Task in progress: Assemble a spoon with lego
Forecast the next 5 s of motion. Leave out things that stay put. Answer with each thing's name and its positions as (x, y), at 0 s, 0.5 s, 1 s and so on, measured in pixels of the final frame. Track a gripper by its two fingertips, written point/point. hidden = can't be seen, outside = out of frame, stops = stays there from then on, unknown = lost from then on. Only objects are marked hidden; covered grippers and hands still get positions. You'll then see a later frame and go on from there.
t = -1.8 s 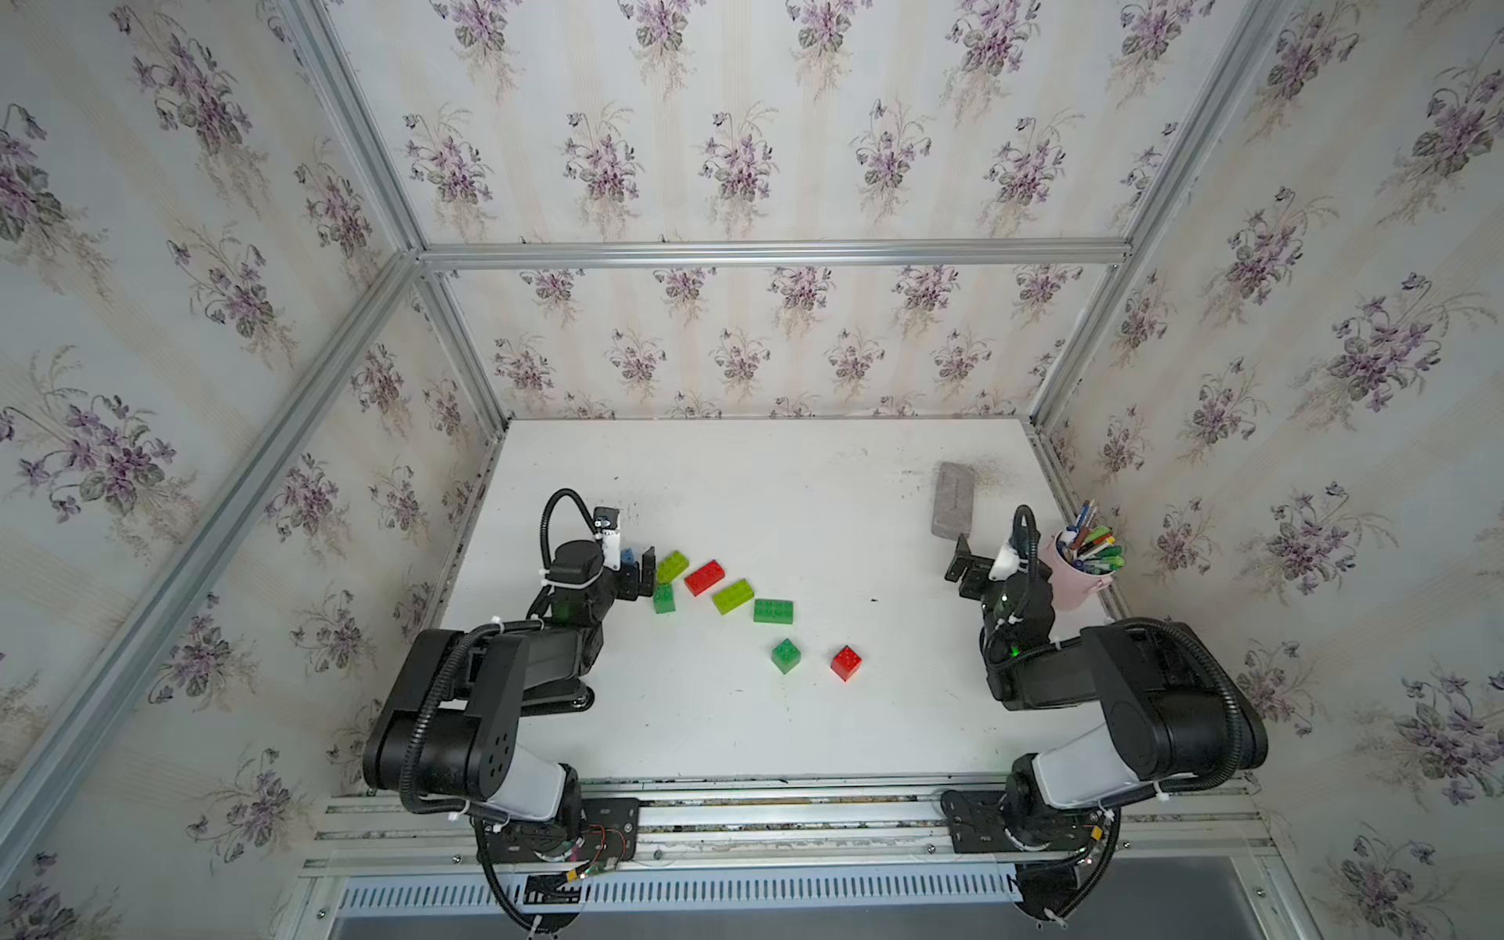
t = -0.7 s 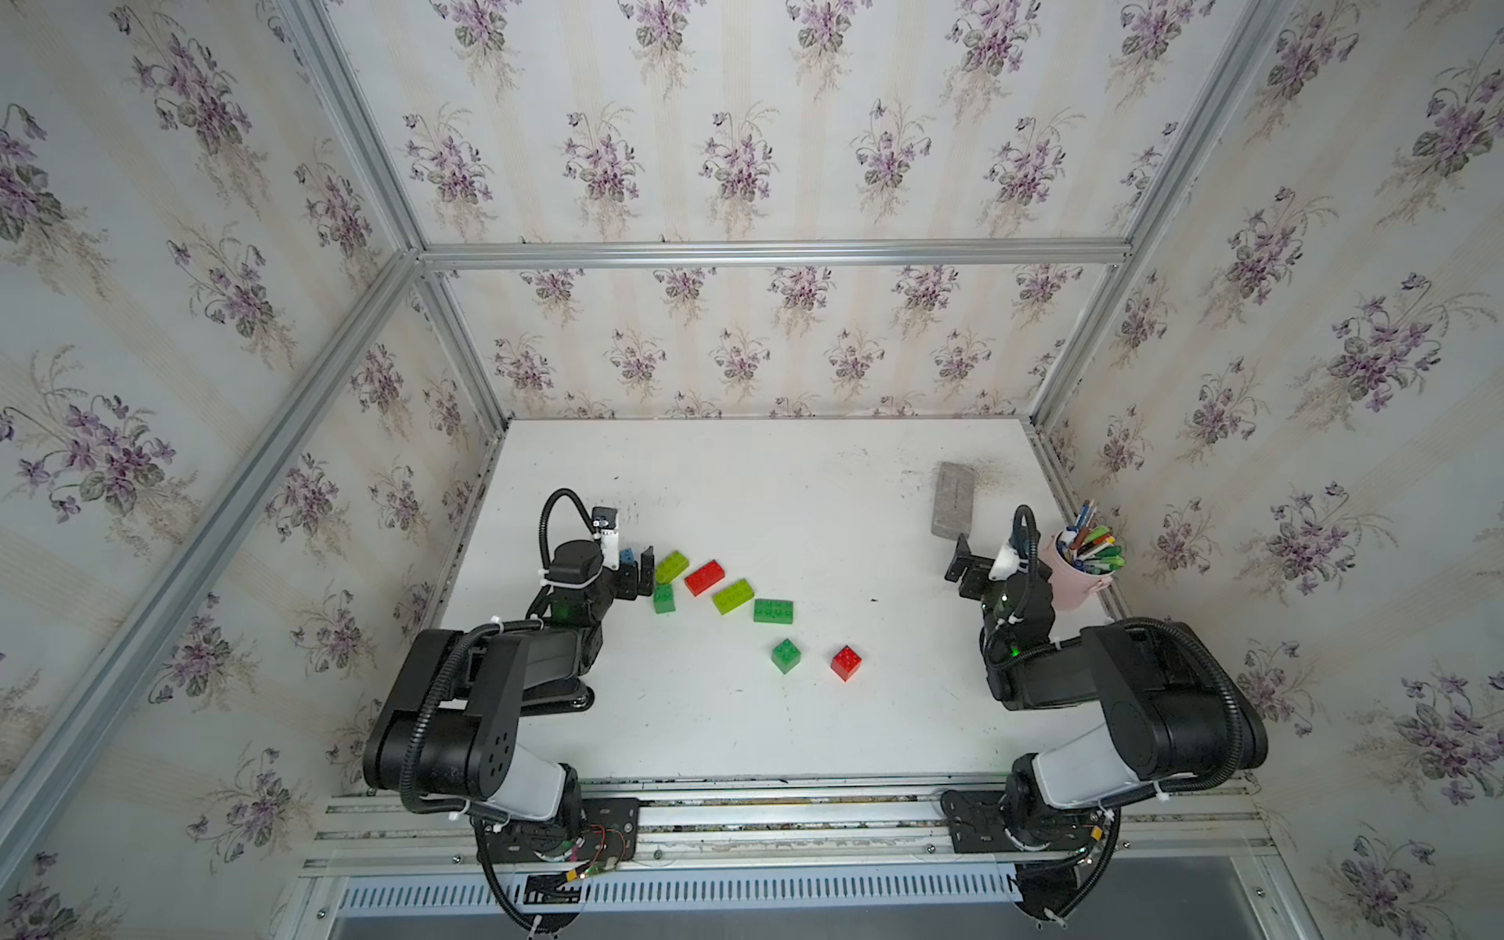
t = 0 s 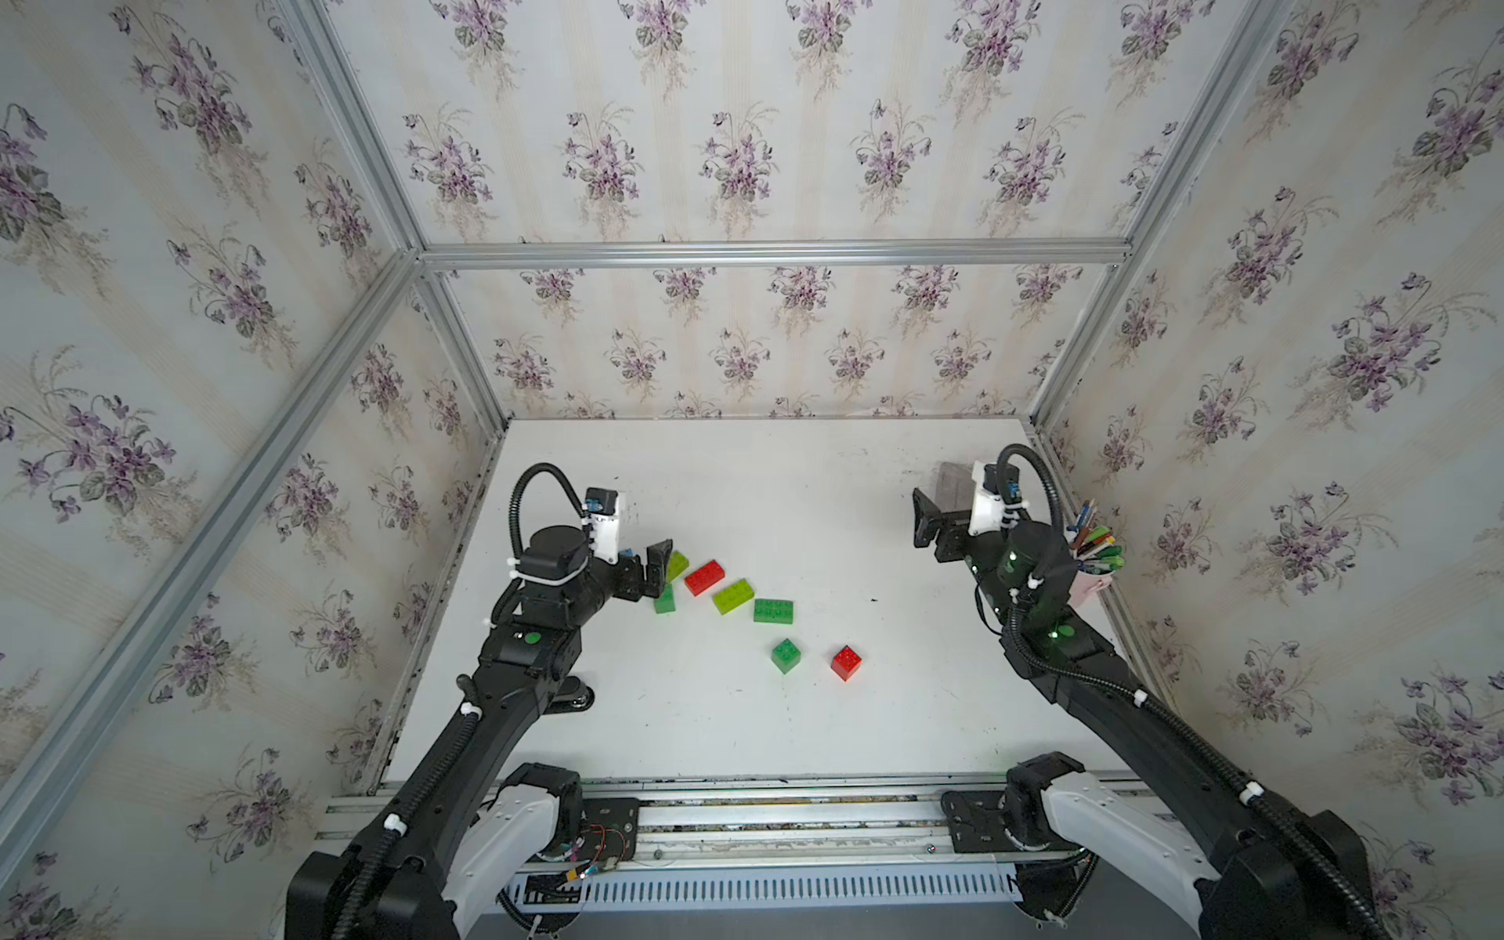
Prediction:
small red lego brick: (846, 663) hidden hidden hidden hidden (844, 665) (830, 647) (794, 603) (771, 571) (778, 578) hidden
robot's left gripper: (612, 530)/(669, 542) (666, 578)/(718, 598) (668, 583)/(720, 602) (667, 585)/(720, 603) (667, 587)/(719, 604) (667, 588)/(719, 604) (666, 589)/(719, 605) (661, 590)/(715, 605) stops
robot's right gripper: (916, 492)/(978, 485) (816, 644)/(856, 608) (821, 661)/(853, 637) (823, 661)/(848, 643) (827, 662)/(850, 647) (832, 662)/(852, 649) (820, 628)/(836, 620) (780, 579)/(798, 575) (762, 562)/(779, 560) (765, 567)/(788, 565) (758, 570)/(798, 565)

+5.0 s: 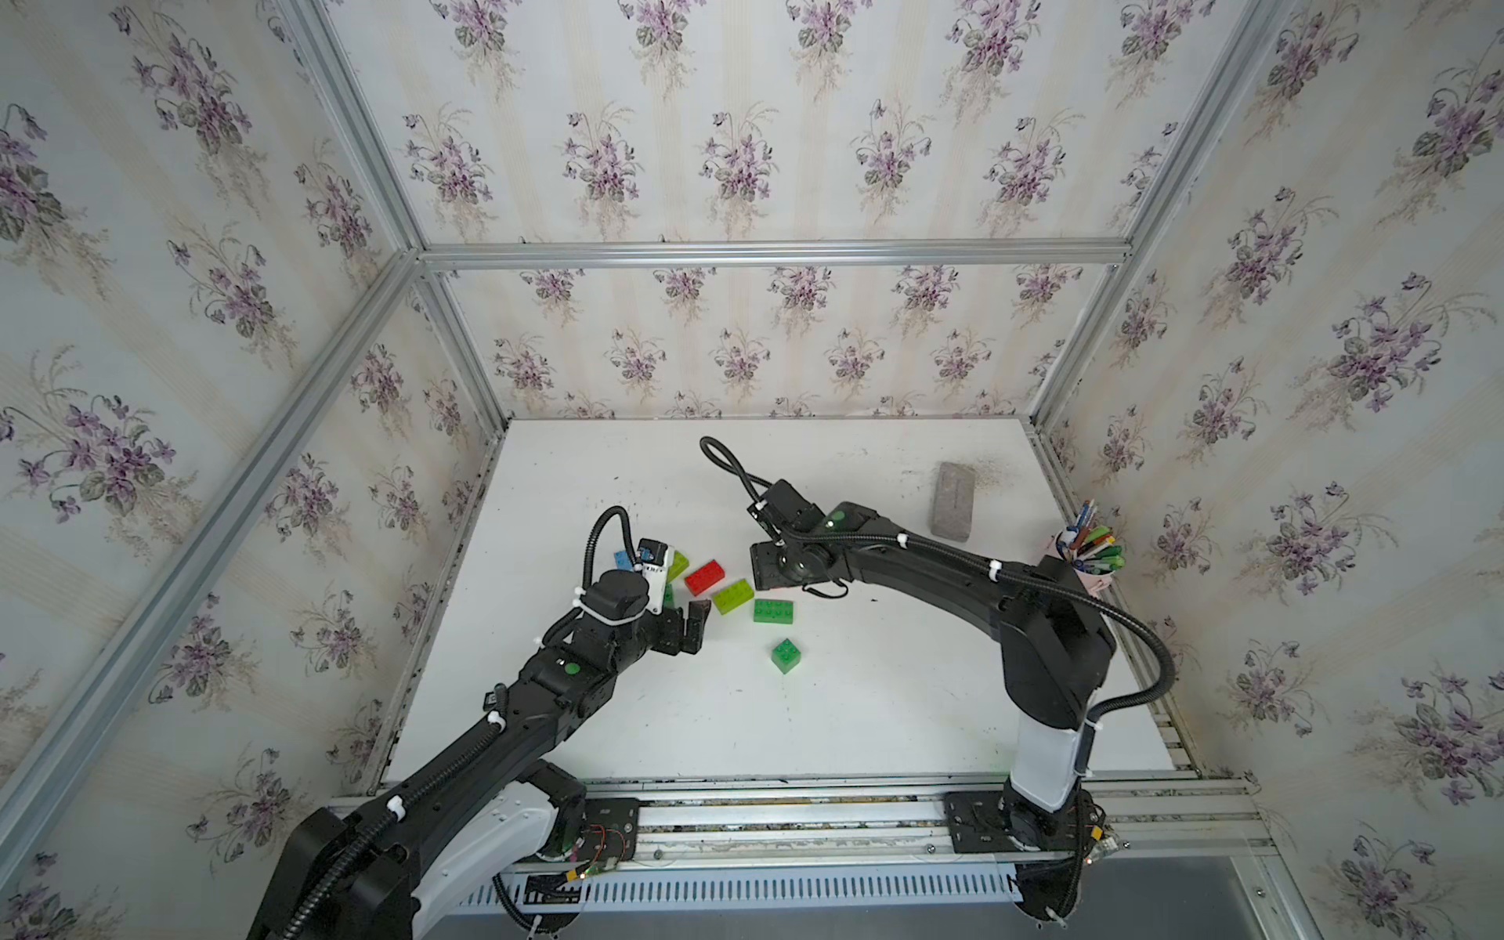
small green lego brick: (785, 656) hidden hidden hidden hidden (775, 564) (777, 564) (778, 566) (778, 568) (774, 561) hidden
robot's right gripper: (758, 570)/(798, 565) (771, 654)/(807, 636) (773, 650)/(789, 641) (760, 567)/(777, 564) (756, 547)/(772, 544) (764, 549)/(780, 546) (768, 553)/(784, 551) (770, 551)/(786, 550) (772, 559)/(788, 557) (750, 546)/(786, 543) (760, 580)/(819, 575)

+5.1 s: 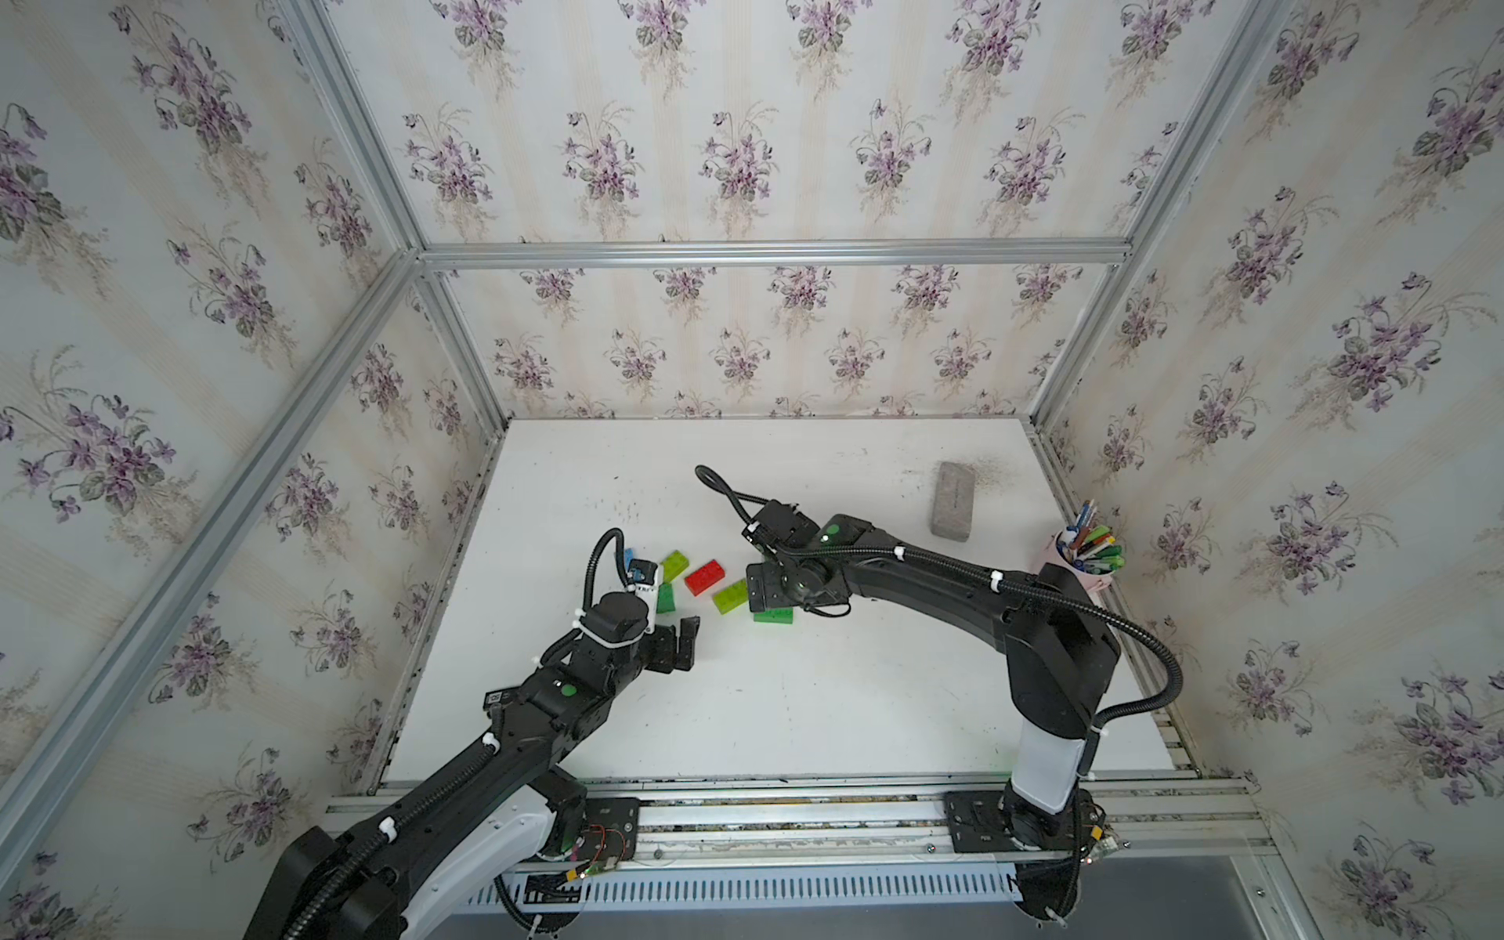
robot's right gripper: (759, 593)/(818, 589) (745, 606)/(802, 605) (754, 607)/(810, 602) (750, 611)/(795, 607) (762, 610)/(791, 606) (754, 552)/(789, 548) (748, 546)/(781, 538) (757, 550)/(790, 543) (759, 555)/(792, 549) (751, 552)/(784, 546) (746, 537)/(780, 530)

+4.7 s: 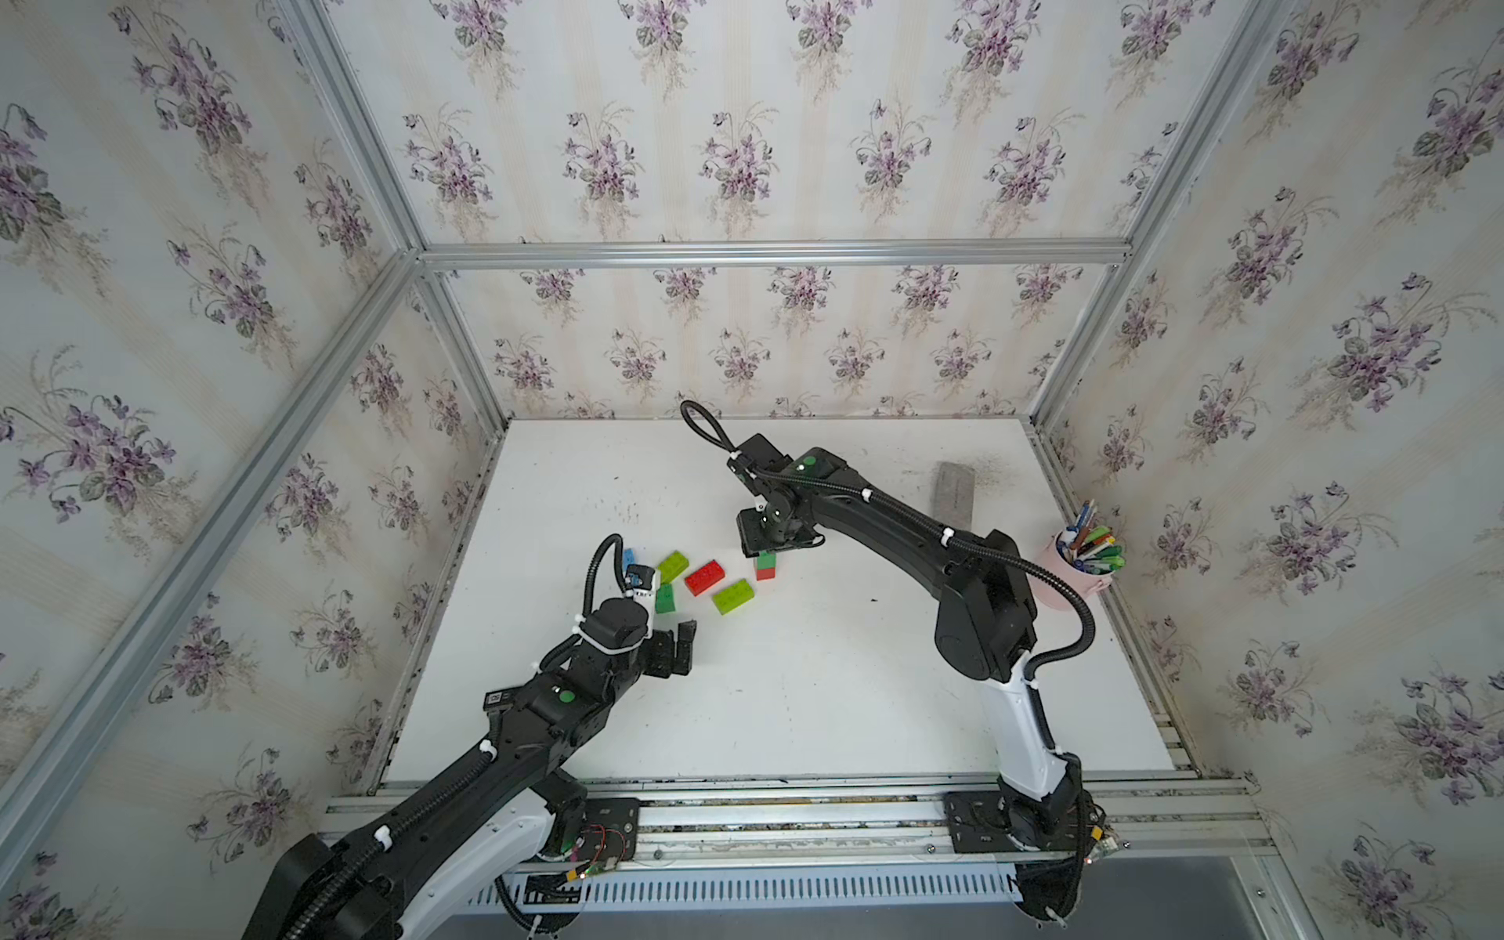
robot's left gripper: (637, 616)/(694, 625) (636, 616)/(693, 625) (636, 616)/(693, 626) (636, 617)/(693, 626) (636, 618)/(693, 627) (636, 619)/(693, 627) (635, 619)/(693, 627) (635, 619)/(693, 627) (635, 619)/(692, 627) (636, 612)/(693, 620) (661, 581)/(715, 607)
robot's right gripper: (750, 547)/(783, 541) (745, 536)/(778, 530) (747, 543)/(780, 536) (748, 550)/(781, 543) (748, 550)/(781, 543) (747, 542)/(781, 536) (749, 547)/(782, 540) (752, 551)/(785, 545) (744, 554)/(787, 546) (739, 531)/(796, 520) (774, 519)/(825, 494)

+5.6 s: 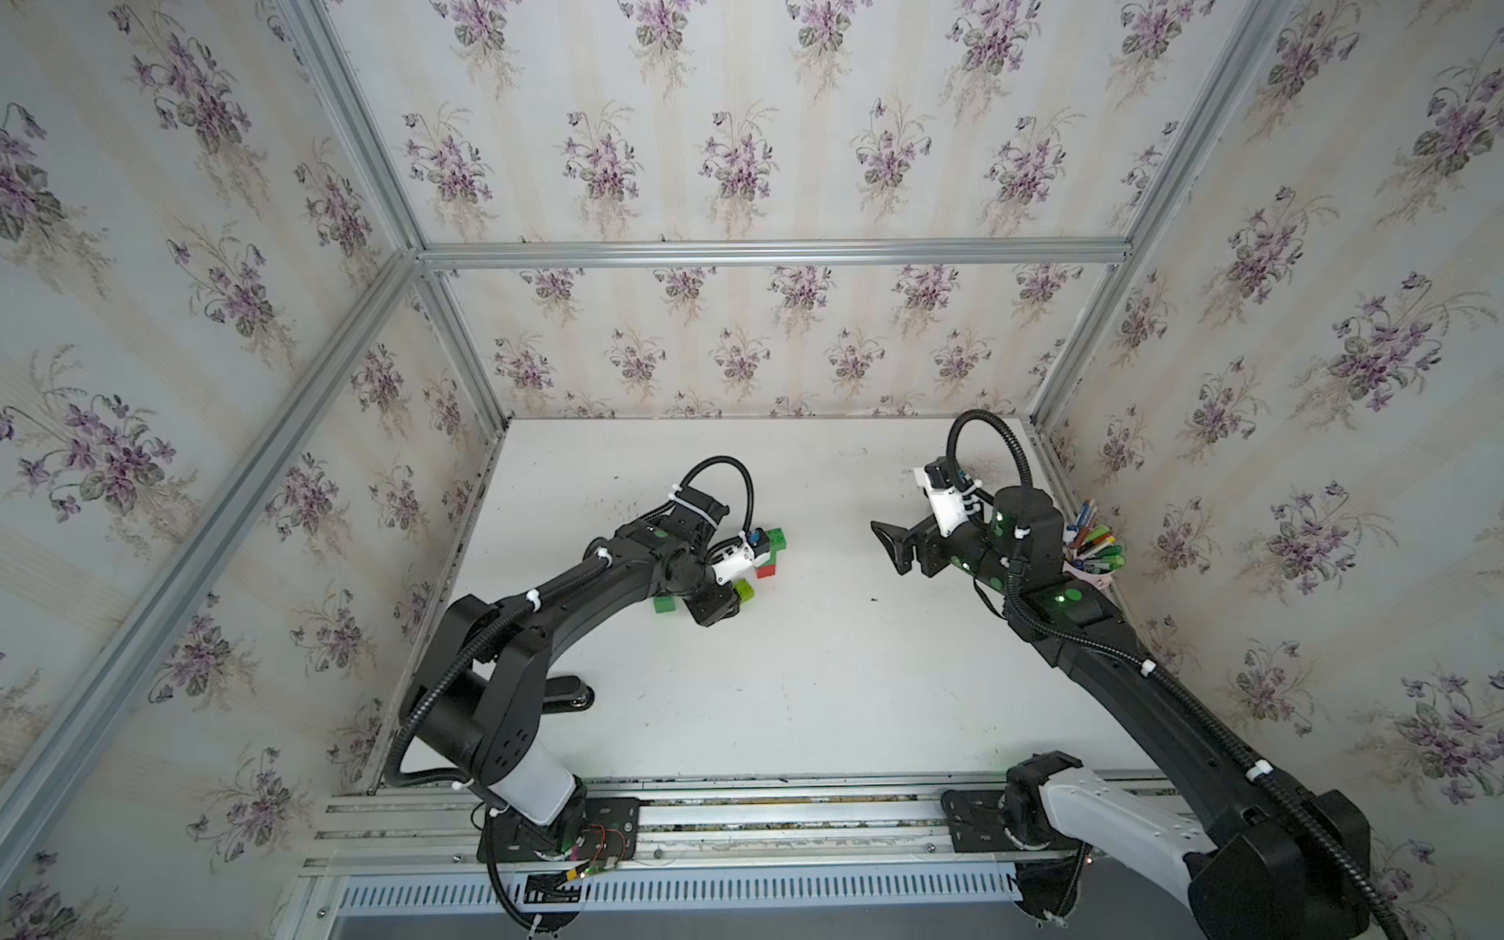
long lime lego brick: (733, 595) (733, 595) (733, 595) (736, 606) (758, 636) (764, 644) (764, 644) (764, 644) (764, 644) (775, 573) (791, 523)
robot's left gripper: (722, 591)/(736, 614) (721, 582)/(736, 608) (722, 591)/(732, 609) (719, 606)/(727, 621) (747, 638)/(752, 657) (735, 618)/(744, 651) (652, 605)/(672, 640) (646, 603)/(668, 637) (648, 605)/(670, 639) (655, 607)/(676, 641) (697, 584)/(718, 618)
robot's right gripper: (873, 524)/(922, 492) (875, 520)/(923, 486) (876, 516)/(925, 481) (878, 524)/(926, 488) (864, 587)/(893, 534) (825, 631)/(834, 573) (778, 651)/(777, 611) (758, 658)/(756, 629) (758, 655)/(757, 635) (761, 593)/(761, 575) (770, 528)/(771, 511)

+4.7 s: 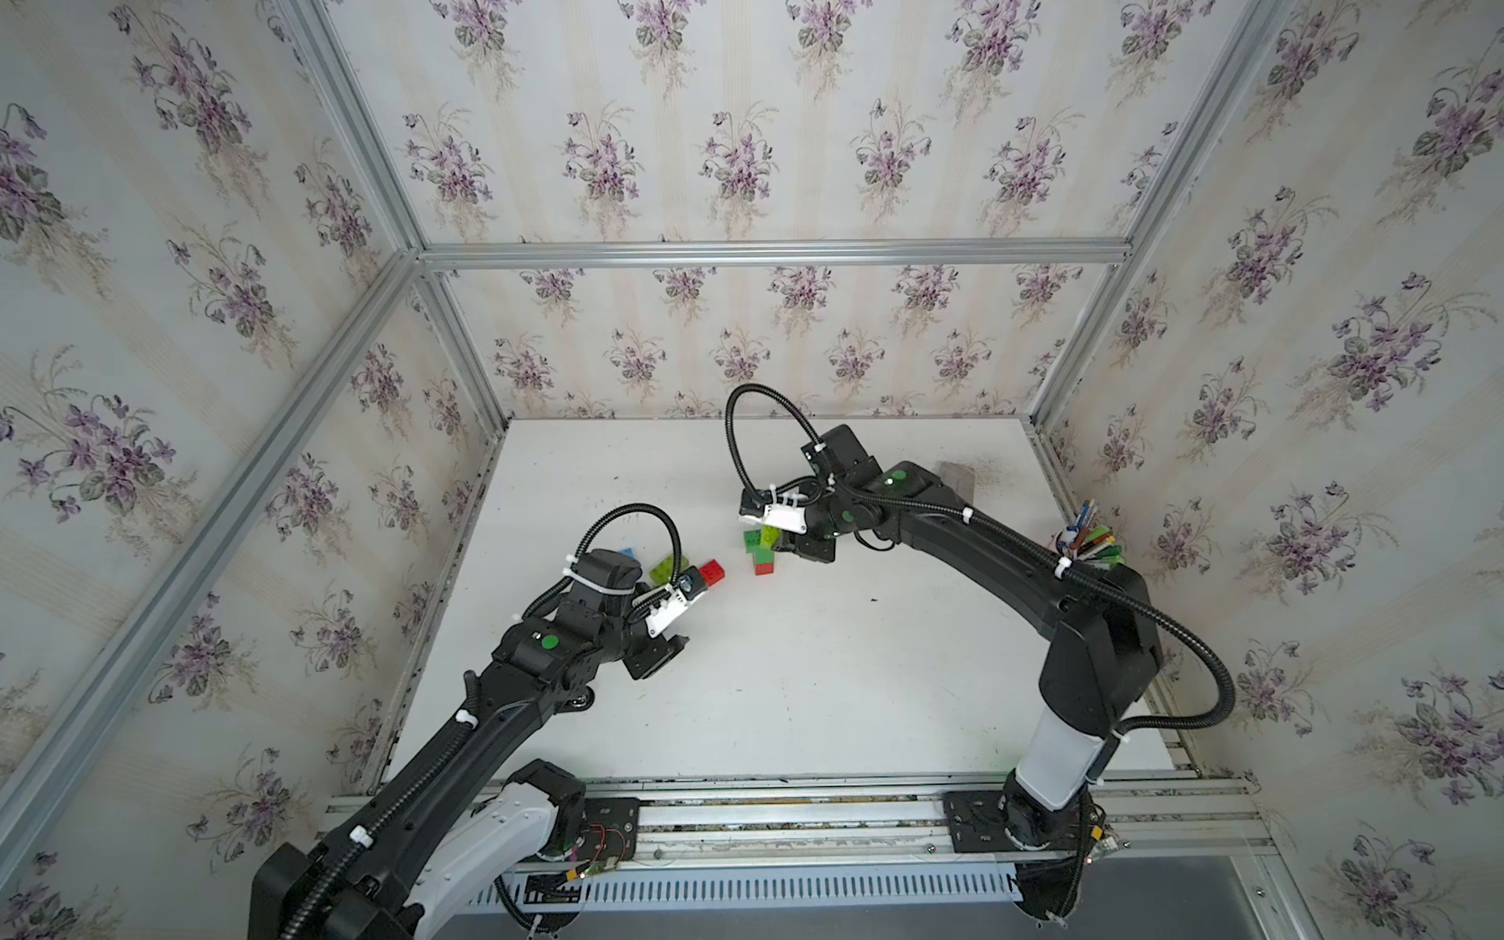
long lime lego brick: (780, 538) (799, 512) (832, 510) (839, 510) (835, 510) (793, 520) (765, 523) stops
robot's left gripper: (665, 606)/(685, 640) (715, 564)/(736, 596) (731, 539)/(752, 568) (732, 527)/(753, 556) (723, 522)/(745, 550) (709, 550)/(730, 584) stops
robot's right gripper: (773, 548)/(775, 531) (792, 520)/(794, 503) (833, 522)/(837, 506) (833, 520)/(837, 503) (831, 517)/(835, 501) (782, 528)/(785, 512) (754, 529)/(759, 514) (760, 533)/(765, 519) stops

